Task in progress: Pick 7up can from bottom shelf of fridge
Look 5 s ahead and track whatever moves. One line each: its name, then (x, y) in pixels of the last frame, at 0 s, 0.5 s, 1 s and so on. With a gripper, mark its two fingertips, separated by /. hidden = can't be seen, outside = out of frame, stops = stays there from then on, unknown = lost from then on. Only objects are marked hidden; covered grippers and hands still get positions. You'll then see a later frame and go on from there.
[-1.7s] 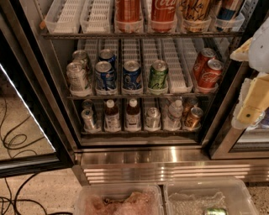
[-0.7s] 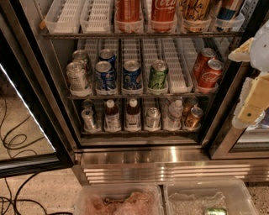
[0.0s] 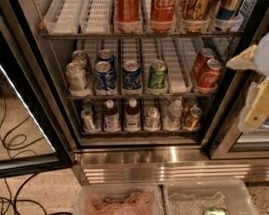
robot gripper: (227, 64)/(243, 129) (202, 72)/(229, 136) (187, 78)/(218, 140) (175, 85)/(208, 144) (162, 96)/(195, 151) (164, 104)/(183, 157) (165, 112)/(176, 165) (164, 116)/(173, 167) (166, 124)/(166, 168) (171, 134)/(157, 170) (177, 145)/(148, 171)

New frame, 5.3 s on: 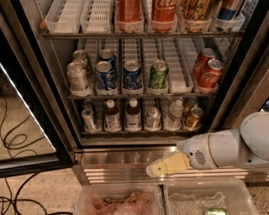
robot gripper: (177, 145)/(148, 171) (175, 150)/(140, 173) (182, 159)/(141, 176) (182, 158)/(140, 176) (184, 157)/(138, 178) (187, 160)/(138, 185) (187, 158)/(138, 183) (206, 155)/(160, 168) (225, 151)/(183, 153) (227, 147)/(186, 148) (231, 135)/(194, 134)

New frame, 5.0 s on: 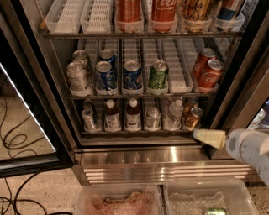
robot gripper: (231, 135)/(194, 134) (222, 114)/(188, 114) (215, 113)/(182, 116) (208, 115)/(175, 122) (200, 117)/(167, 128) (186, 119)/(154, 131) (173, 121)/(142, 136) (174, 119)/(143, 134) (175, 117)/(143, 131) (174, 116)/(141, 131) (173, 115)/(138, 130)

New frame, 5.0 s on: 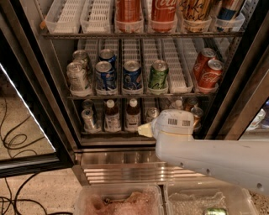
robot gripper: (173, 115)/(138, 130) (174, 116)/(137, 131) (176, 117)/(136, 133) (177, 117)/(135, 133) (177, 116)/(137, 130) (178, 115)/(138, 128) (176, 115)/(137, 128) (175, 116)/(138, 127) (170, 117)/(140, 125) (173, 114)/(136, 127) (168, 113)/(130, 128)

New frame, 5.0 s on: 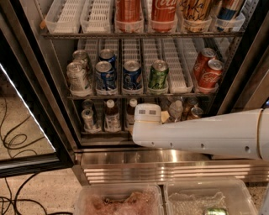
robot gripper: (168, 113)/(130, 128) (165, 115)/(136, 124) (164, 115)/(138, 123) (166, 115)/(138, 123) (167, 114)/(134, 124) (166, 113)/(134, 124) (162, 114)/(138, 121) (162, 114)/(138, 121) (161, 113)/(139, 120) (160, 112)/(138, 119) (158, 111)/(136, 118)

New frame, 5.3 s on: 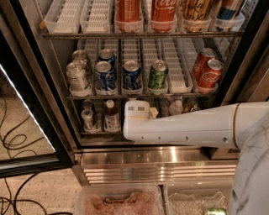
silver 7up can: hidden hidden hidden hidden hidden hidden hidden (151, 124) (156, 128) (156, 131) (155, 135)
robot gripper: (157, 111)/(136, 117) (157, 111)/(136, 117) (157, 111)/(136, 117) (157, 112)/(139, 118) (157, 114)/(138, 119) (157, 118)/(137, 123) (158, 119)/(138, 124) (160, 121)/(142, 125) (163, 123)/(146, 129) (163, 126)/(146, 131) (163, 129)/(147, 134)

